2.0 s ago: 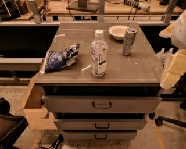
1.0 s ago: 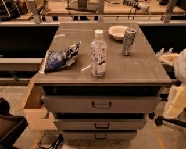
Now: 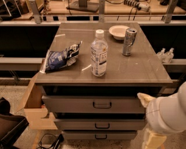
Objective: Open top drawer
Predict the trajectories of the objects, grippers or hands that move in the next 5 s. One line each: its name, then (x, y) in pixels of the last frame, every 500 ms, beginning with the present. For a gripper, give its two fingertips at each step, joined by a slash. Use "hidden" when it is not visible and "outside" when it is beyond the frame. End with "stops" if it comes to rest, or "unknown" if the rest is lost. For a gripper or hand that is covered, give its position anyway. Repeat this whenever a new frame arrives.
robot gripper: (138, 95)/(146, 148) (127, 101)/(135, 148) (124, 100)/(132, 148) (117, 103)/(125, 148) (111, 103)/(121, 148) (107, 104)/(116, 148) (102, 103)/(113, 148) (101, 103)/(111, 148) (100, 102)/(110, 146) (98, 104)/(111, 142) (99, 104)/(110, 137)

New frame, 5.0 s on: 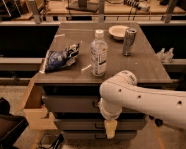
gray drawer with black handle: (101, 101) (101, 101) (102, 102) (102, 103) (102, 104) (102, 105) (102, 107) stops
robot gripper: (99, 104)/(110, 137) (100, 105)/(107, 129) (100, 108)/(104, 124) (100, 111)/(102, 119) (101, 113)/(103, 118) (102, 114)/(103, 120) (103, 118)/(105, 122) (104, 114)/(106, 119) (107, 102)/(109, 107) (114, 92)/(117, 98) (122, 91)/(124, 96)

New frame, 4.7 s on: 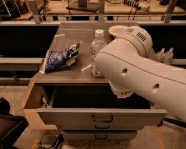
gray drawer with black handle: (102, 107) (102, 107) (102, 107) (102, 107) (102, 108) (102, 108) (102, 109) (103, 114) (103, 119) stops
robot gripper: (116, 90)/(119, 95) (125, 91)/(127, 97) (131, 94)/(133, 100) (132, 101)/(134, 106) (133, 104)/(134, 109) (133, 105)/(134, 110) (133, 107)/(134, 111) (133, 119)/(135, 124) (135, 135)/(137, 141) (133, 134)/(135, 140) (130, 127)/(132, 133)

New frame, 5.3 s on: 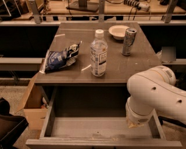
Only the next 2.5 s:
gray drawer with black handle: (104, 120) (104, 120) (104, 120) (104, 123) (104, 125) (104, 127)
robot gripper: (127, 120)/(129, 127) (128, 123)/(130, 130) (131, 127)/(133, 134) (131, 135)/(134, 140) (132, 143)/(134, 145) (132, 148)/(135, 148)

